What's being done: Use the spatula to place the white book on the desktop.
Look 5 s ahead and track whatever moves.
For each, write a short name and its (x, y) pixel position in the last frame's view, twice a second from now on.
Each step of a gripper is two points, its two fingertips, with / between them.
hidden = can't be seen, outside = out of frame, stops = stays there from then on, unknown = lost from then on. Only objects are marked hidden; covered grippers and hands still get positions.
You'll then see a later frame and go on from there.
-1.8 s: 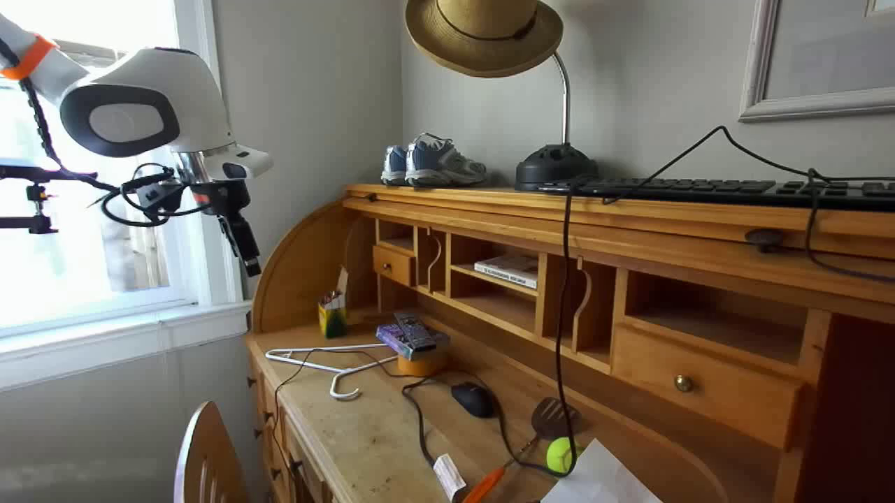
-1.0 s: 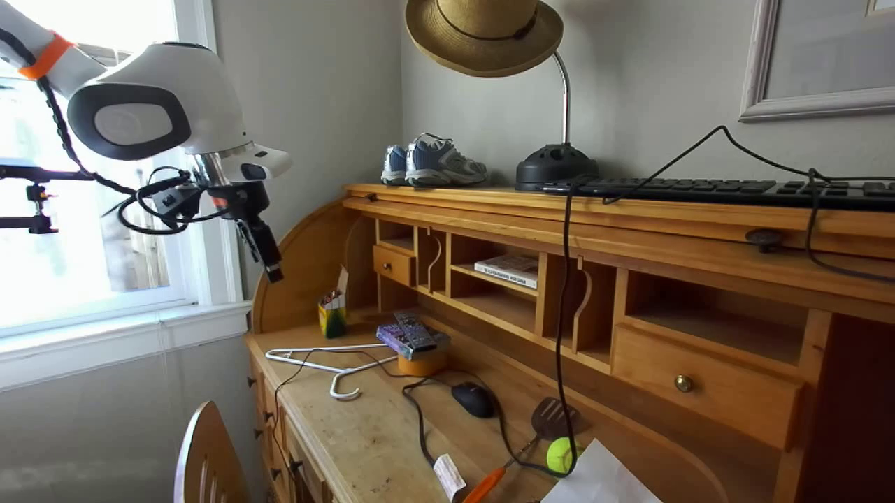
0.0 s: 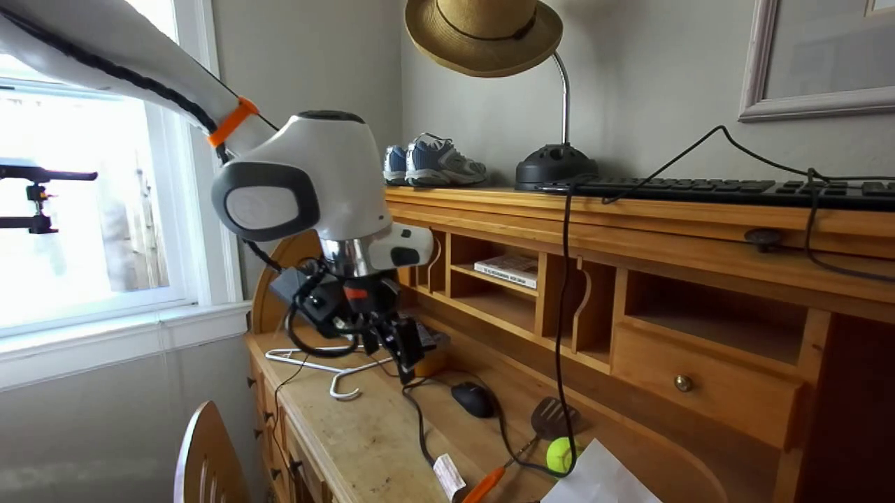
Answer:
gripper: (408, 380)/(374, 354) (455, 440)/(418, 409) (462, 440)/(424, 409) (489, 452)/(446, 422) (501, 483)/(456, 451) (509, 487)/(461, 455) (520, 490)/(470, 458) (520, 490)/(473, 460) (518, 495)/(474, 466) (508, 497)/(473, 472) (497, 491)/(483, 482)

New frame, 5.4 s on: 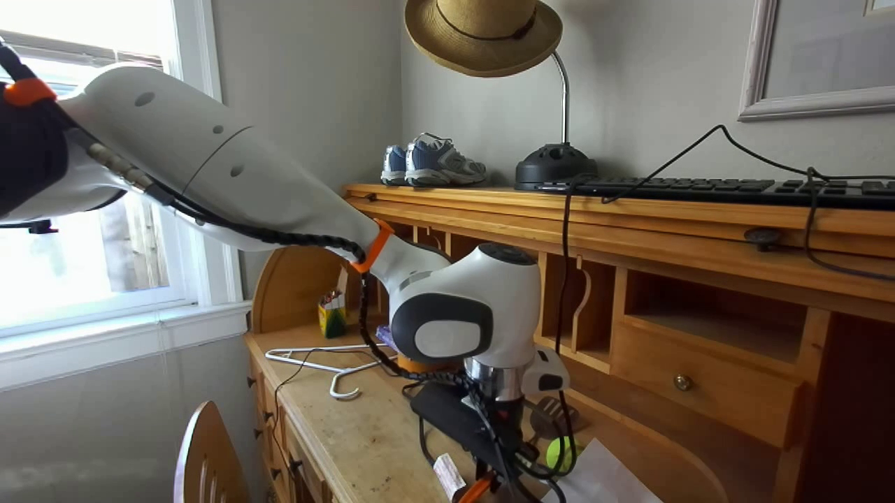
gripper: (497, 490)/(485, 481) (498, 469)/(485, 461) (480, 476)/(468, 468) (482, 487)/(471, 479) (486, 494)/(475, 486) (504, 488)/(473, 466) (513, 482)/(468, 449) (504, 488)/(478, 468) (505, 493)/(483, 477) (501, 487)/(493, 480) (501, 473)/(491, 466)

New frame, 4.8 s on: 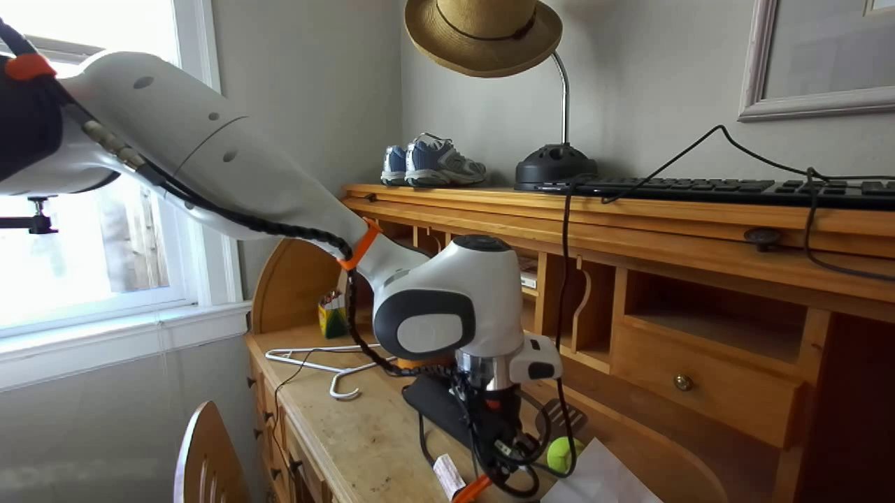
spatula with orange handle: (522, 451) (489, 440) (453, 427) (404, 393) (371, 320) (388, 289) (413, 279) (425, 282) (436, 275) (446, 274) (454, 275)
gripper: (505, 481)/(496, 475) (479, 465)/(469, 459) (434, 458)/(423, 452) (391, 414)/(379, 412) (362, 326)/(351, 326) (378, 280)/(367, 281) (407, 276)/(398, 276) (423, 283)/(414, 283) (426, 275)/(417, 275) (438, 274)/(428, 274) (446, 278)/(437, 278)

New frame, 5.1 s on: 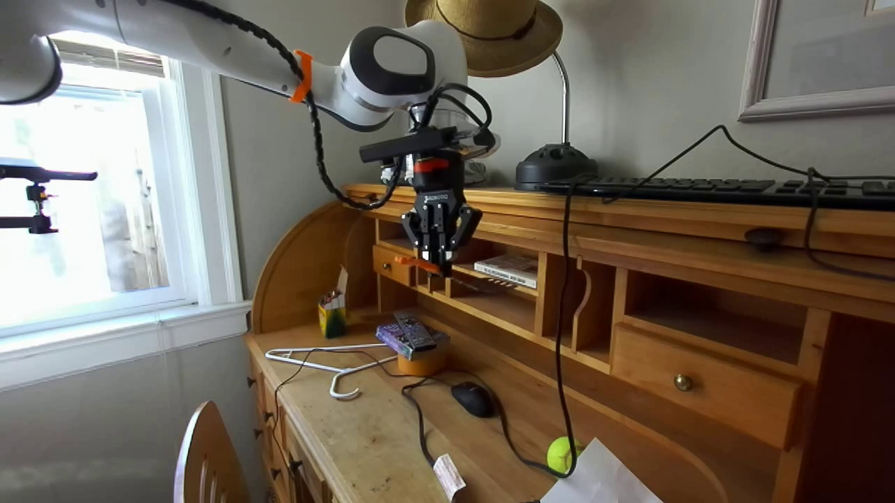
spatula with orange handle: (456, 275) (461, 275) (466, 274) (469, 274) stops
gripper: (448, 277)/(438, 277) (455, 276)/(445, 276) (460, 274)/(450, 274) (457, 274)/(447, 274) (460, 272)/(450, 272) (461, 272)/(452, 271) stops

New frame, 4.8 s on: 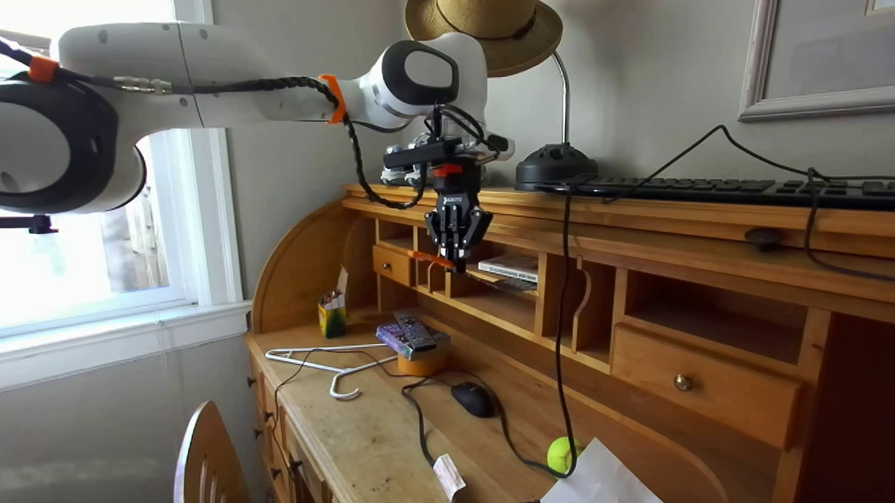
spatula with orange handle: (474, 272) (478, 269) (482, 265) (493, 267) (503, 271) (509, 274) (516, 286) (521, 295) (524, 299) (527, 303) (528, 308)
white book: (516, 267) (517, 266) (517, 265) (517, 267) (516, 267) (513, 267) (505, 269) (491, 276) (482, 325) (475, 383) (471, 411)
gripper: (461, 273)/(454, 273) (471, 271)/(464, 270) (476, 264)/(469, 264) (493, 267)/(486, 267) (505, 271)/(497, 271) (508, 278)/(500, 278) (516, 296)/(507, 295) (527, 308)/(517, 308) (536, 314)/(525, 314) (539, 315)/(528, 315) (545, 317)/(534, 319)

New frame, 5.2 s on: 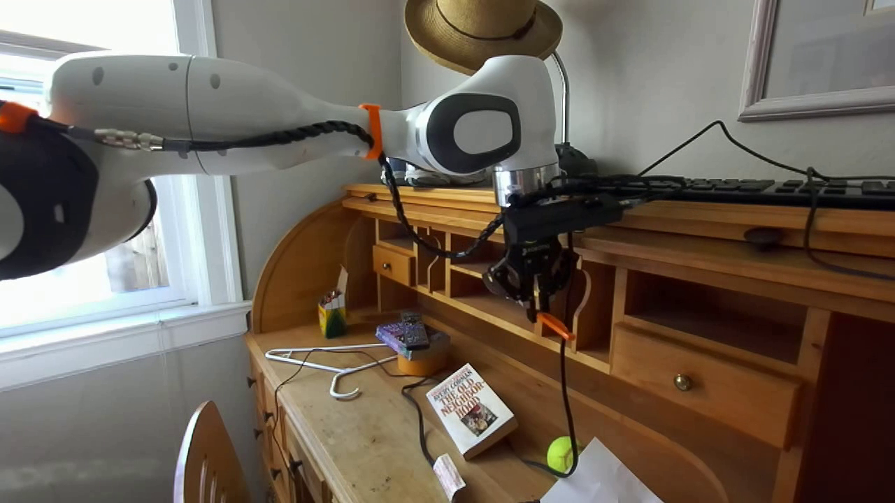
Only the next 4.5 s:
spatula with orange handle: (527, 310) (511, 326) (508, 349) (506, 355) (506, 394) (526, 427) (527, 433) stops
gripper: (547, 319)/(537, 321) (537, 336)/(527, 339) (528, 366)/(518, 367) (522, 365)/(511, 364) (513, 406)/(502, 403) (535, 433)/(524, 430) (548, 435)/(538, 432) (571, 429)/(537, 417) (577, 423)/(521, 405) (563, 401)/(506, 397)

